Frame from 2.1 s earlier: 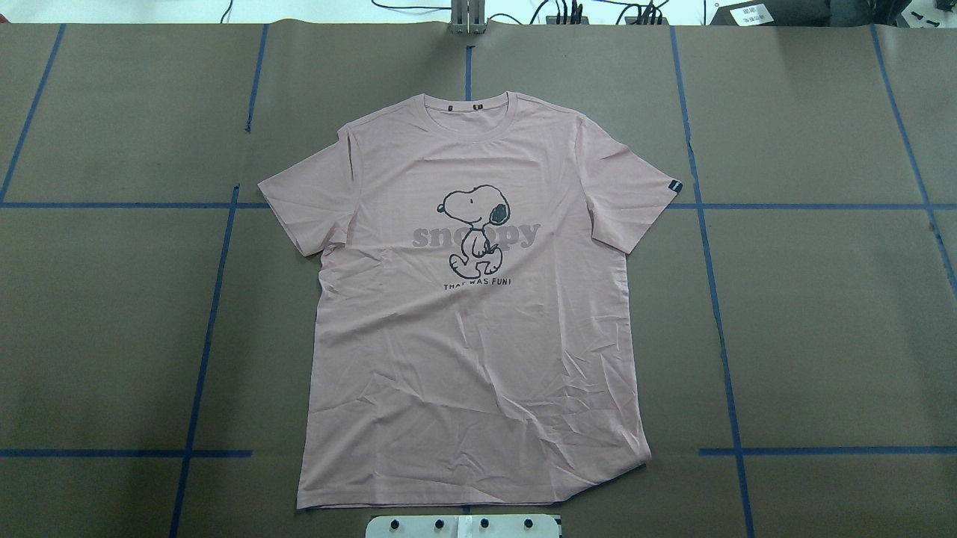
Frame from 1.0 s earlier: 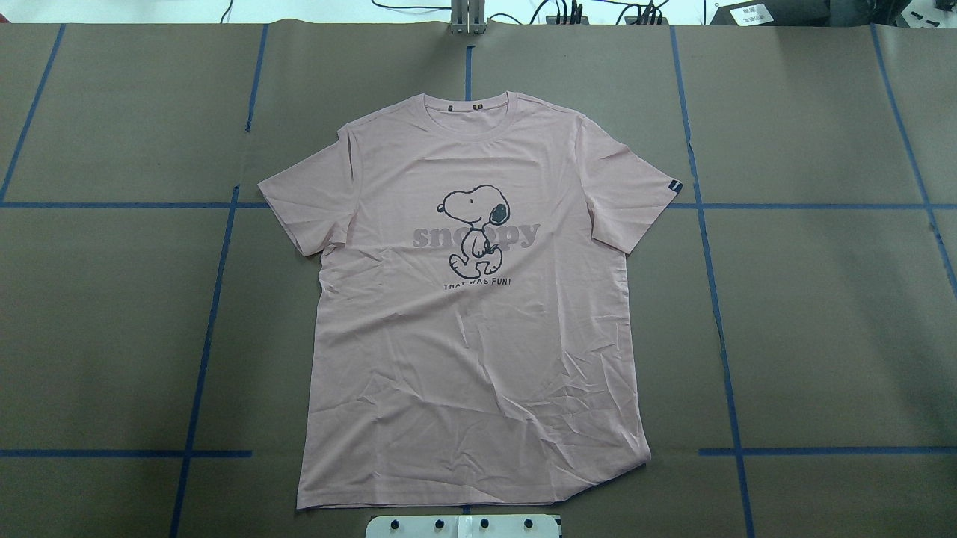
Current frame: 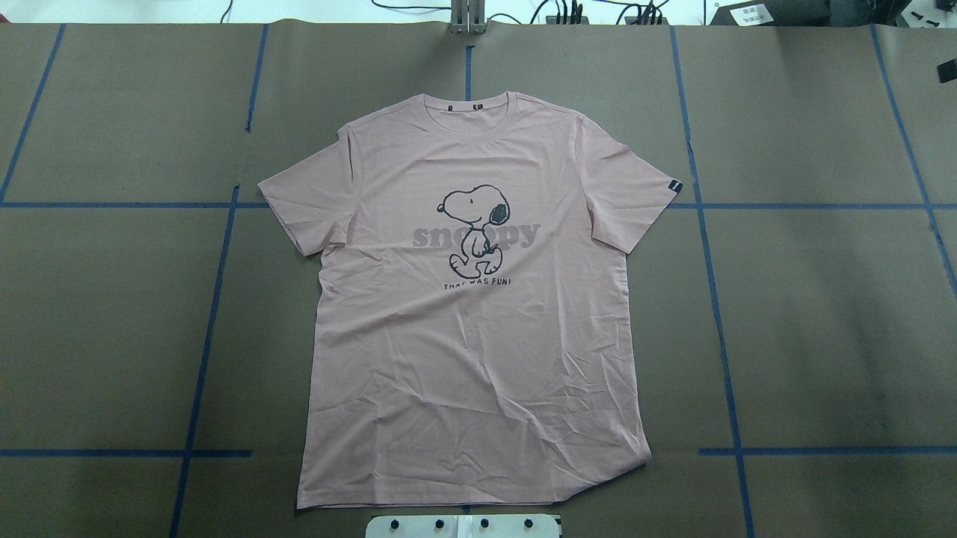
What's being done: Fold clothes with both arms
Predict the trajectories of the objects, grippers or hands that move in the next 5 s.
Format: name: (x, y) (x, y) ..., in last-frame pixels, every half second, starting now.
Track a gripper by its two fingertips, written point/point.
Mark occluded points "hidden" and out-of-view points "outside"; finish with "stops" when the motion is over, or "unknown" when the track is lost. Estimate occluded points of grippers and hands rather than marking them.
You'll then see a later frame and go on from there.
robot's left gripper: outside outside outside outside outside outside outside outside outside outside (45, 105)/(96, 123)
robot's right gripper: (938, 76)/outside (807, 91)/(865, 83) (697, 129)/(747, 127) (646, 169)/(686, 170) (648, 179)/(681, 180) (656, 182)/(684, 183) (665, 174)/(668, 174) (632, 156)/(633, 156) (563, 172)/(564, 172) (533, 162)/(564, 164) (576, 119)/(630, 112)

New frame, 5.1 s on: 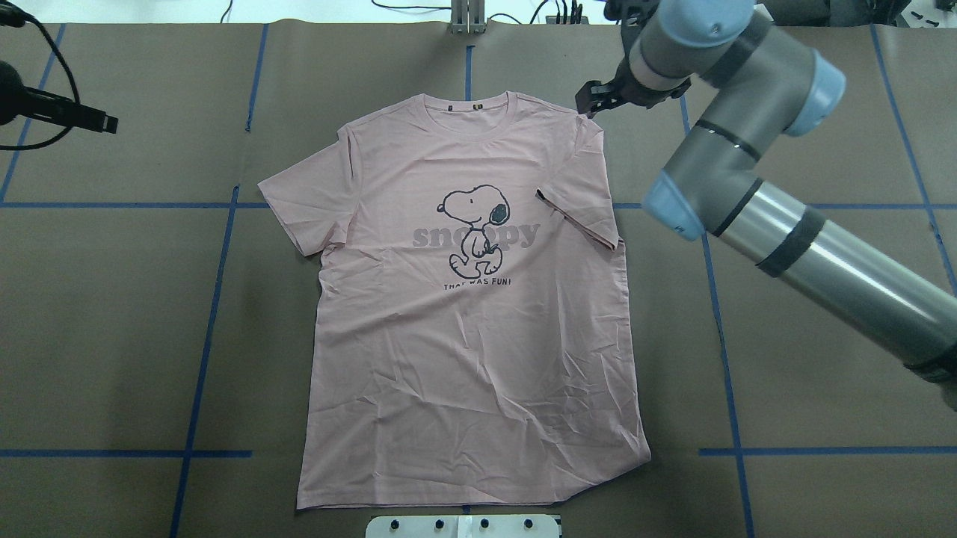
robot's left gripper: (64, 111)/(114, 126) (186, 146)/(225, 149) (248, 176)/(277, 176) (256, 183)/(282, 183) (259, 185)/(280, 185) (279, 180)/(280, 180) (328, 176)/(328, 176) (380, 189)/(382, 188) (365, 188)/(409, 187) (339, 237)/(400, 236) (334, 349)/(395, 346)
robot's right gripper: (591, 114)/(644, 105) (723, 90)/(774, 74) (745, 92)/(795, 76) (747, 94)/(797, 78) (749, 95)/(799, 80) (749, 96)/(800, 80) (749, 96)/(800, 80) (748, 94)/(799, 79) (733, 95)/(786, 83) (666, 184)/(722, 180) (604, 337)/(663, 337)

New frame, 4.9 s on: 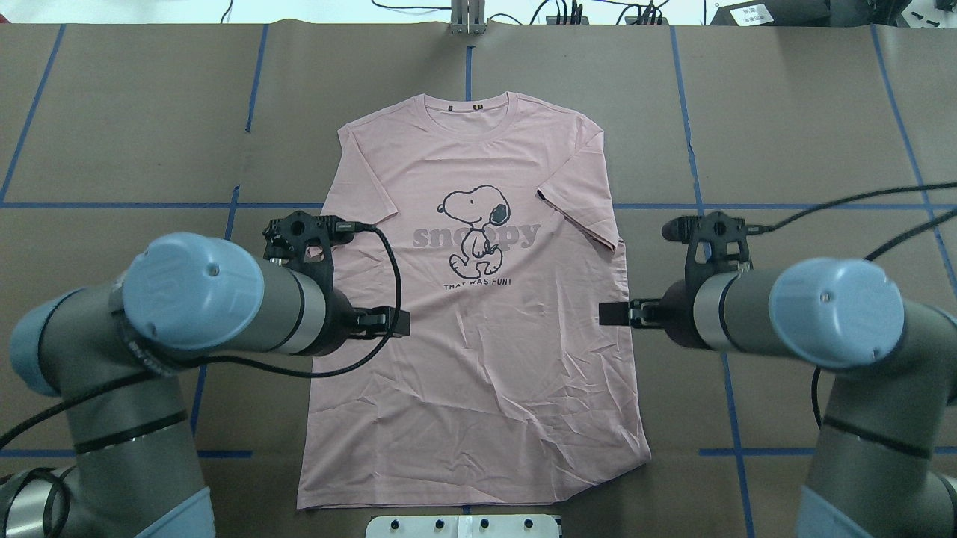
robot's left gripper: (334, 331)/(397, 329) (312, 430)/(365, 425) (292, 478)/(335, 471) (291, 489)/(329, 483) (304, 493)/(320, 490) (312, 495)/(315, 494) (315, 494)/(316, 494) (315, 484)/(316, 484) (314, 473)/(315, 473) stops
robot's right gripper: (606, 314)/(665, 313) (616, 410)/(677, 409) (617, 416)/(679, 414) (617, 415)/(679, 413) (617, 414)/(679, 412) (618, 413)/(680, 412) (621, 422)/(677, 424) (619, 432)/(664, 439) (622, 436)/(660, 443) (625, 446)/(657, 452) (625, 456)/(656, 461)

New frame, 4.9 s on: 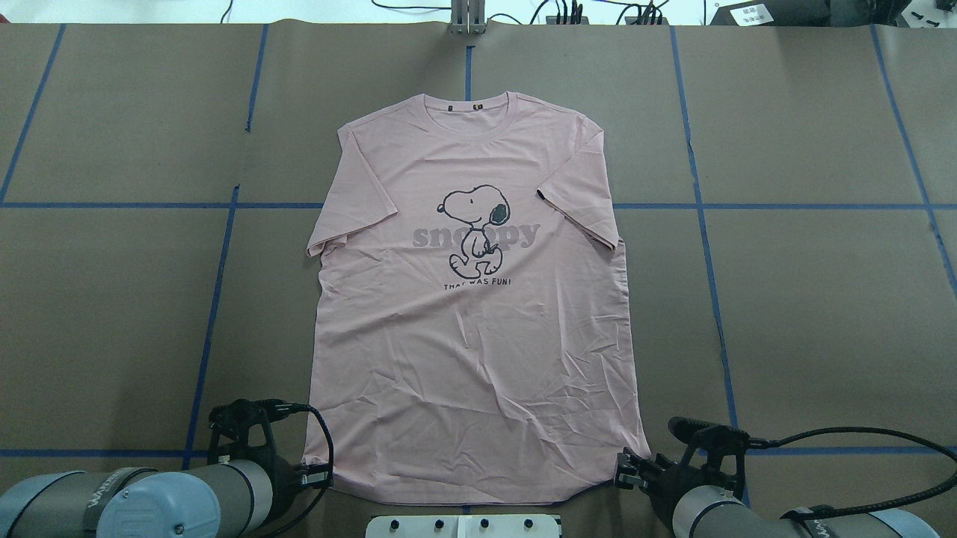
pink Snoopy T-shirt: (473, 303) (473, 303) (472, 301) (470, 294) (465, 288) (460, 281) (453, 260) (454, 243) (456, 237) stops
robot's left gripper: (312, 469)/(314, 469) (312, 468)/(313, 468) (312, 464)/(313, 464) (274, 447)/(276, 447) (224, 453)/(226, 453) (260, 324)/(261, 324) (268, 189)/(269, 189) (301, 141)/(303, 141) (313, 138)/(314, 138) (315, 140)/(316, 140) (302, 144)/(328, 147)
robot's right gripper: (625, 454)/(656, 460) (634, 459)/(644, 461) (635, 456)/(635, 456) (639, 456)/(640, 456) (655, 473)/(656, 473) (639, 399)/(639, 399) (594, 275)/(595, 276) (609, 190)/(610, 190) (600, 171)/(601, 171) (605, 175)/(606, 175) (586, 167)/(621, 170)

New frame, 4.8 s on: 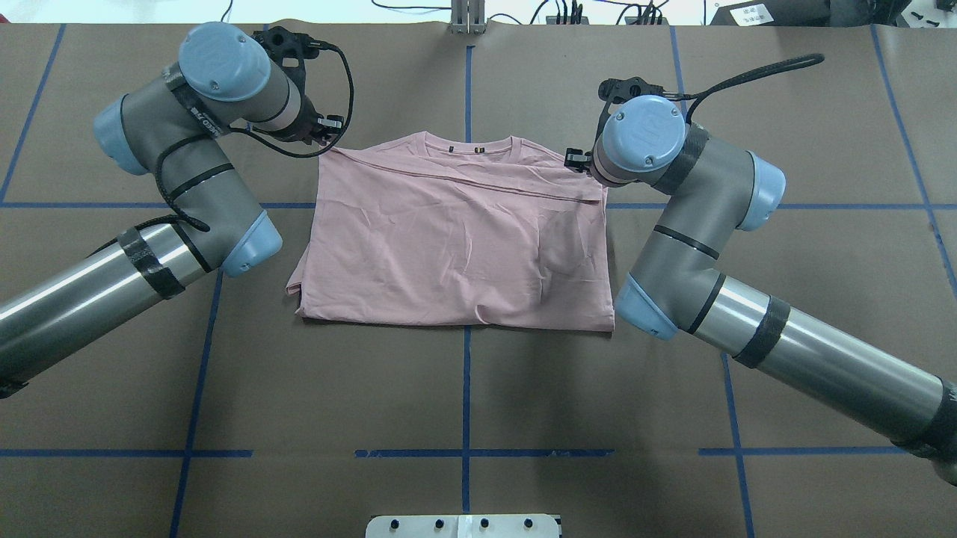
pink Snoopy T-shirt: (456, 235) (456, 235) (456, 235) (456, 235) (456, 235) (453, 234) (428, 222) (389, 197) (368, 176) stops
robot's left gripper: (313, 140)/(323, 140) (279, 188)/(328, 193) (282, 279)/(330, 281) (286, 306)/(330, 308) (304, 314)/(328, 315) (315, 306)/(316, 307) (267, 232)/(268, 232) (248, 119)/(249, 119) (250, 65)/(253, 66) (209, 55)/(254, 67) (205, 60)/(254, 74)
robot's right gripper: (592, 172)/(612, 175) (586, 162)/(641, 162) (587, 160)/(642, 160) (587, 158)/(642, 159) (590, 159)/(645, 160) (590, 160)/(645, 161) (589, 160)/(644, 161) (588, 159)/(643, 160) (576, 158)/(632, 160) (500, 184)/(552, 194) (449, 213)/(487, 223)

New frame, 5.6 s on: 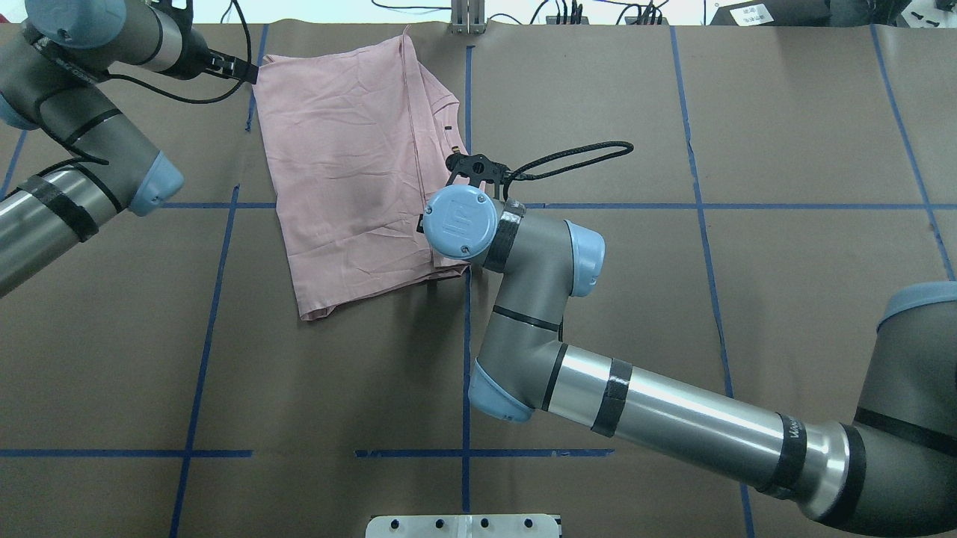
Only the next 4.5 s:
pink Snoopy T-shirt: (365, 173) (365, 173) (367, 176) (393, 209) (419, 242) (437, 263) stops
robot's left gripper: (205, 64)/(255, 78) (204, 66)/(253, 80) (203, 66)/(253, 80) (209, 63)/(258, 76) (243, 86)/(294, 94) (303, 223)/(357, 222) (335, 369)/(382, 358) (347, 402)/(376, 394) (339, 403)/(370, 394) (333, 404)/(363, 396)
robot's right gripper: (450, 235)/(481, 242) (455, 240)/(477, 245) (467, 241)/(467, 241) (495, 254)/(495, 254) (527, 333)/(528, 333) (522, 364)/(522, 364) stops

